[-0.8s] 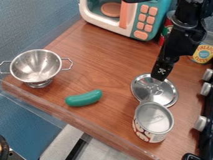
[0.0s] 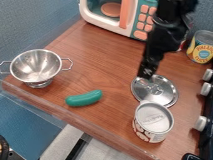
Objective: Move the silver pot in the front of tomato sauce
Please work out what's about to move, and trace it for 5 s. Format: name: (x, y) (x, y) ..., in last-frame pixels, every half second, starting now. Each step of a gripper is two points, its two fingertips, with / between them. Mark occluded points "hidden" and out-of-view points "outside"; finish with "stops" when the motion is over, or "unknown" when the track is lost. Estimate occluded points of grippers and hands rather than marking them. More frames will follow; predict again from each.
silver pot with two handles: (36, 68) (36, 68) (36, 68) (36, 68) (36, 66) (46, 54) (77, 37) (120, 41) (140, 50) (146, 51) (149, 51)
black robot gripper: (143, 78)/(149, 71) (86, 79)/(87, 69) (56, 96)/(59, 82) (51, 93)/(54, 76) (52, 92)/(52, 80) (57, 78)/(57, 70) (79, 58)/(79, 52) (115, 60)/(117, 54) (132, 68)/(134, 61) (138, 71)/(141, 63) (142, 74)/(146, 63)

